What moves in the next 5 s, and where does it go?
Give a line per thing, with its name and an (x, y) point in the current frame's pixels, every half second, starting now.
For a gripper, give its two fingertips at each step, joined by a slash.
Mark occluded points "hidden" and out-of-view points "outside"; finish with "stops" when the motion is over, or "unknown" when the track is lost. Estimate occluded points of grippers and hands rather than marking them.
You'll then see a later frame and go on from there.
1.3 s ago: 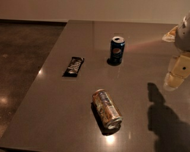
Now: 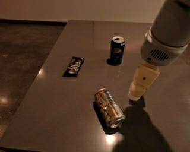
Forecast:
orange soda can: (110, 108) (108, 109) (108, 109) (109, 108) (108, 108) (107, 109) (109, 107) (109, 104) (109, 97) (112, 93) (116, 97)
robot gripper: (133, 99)/(146, 48) (120, 104)/(138, 62) (109, 109)/(131, 74) (101, 113)/(124, 84) (96, 117)/(120, 92) (94, 116)/(116, 96) (96, 113)/(113, 98) (97, 108)/(110, 97) (97, 102)/(110, 90) (100, 99)/(112, 86) (105, 103)/(116, 89)

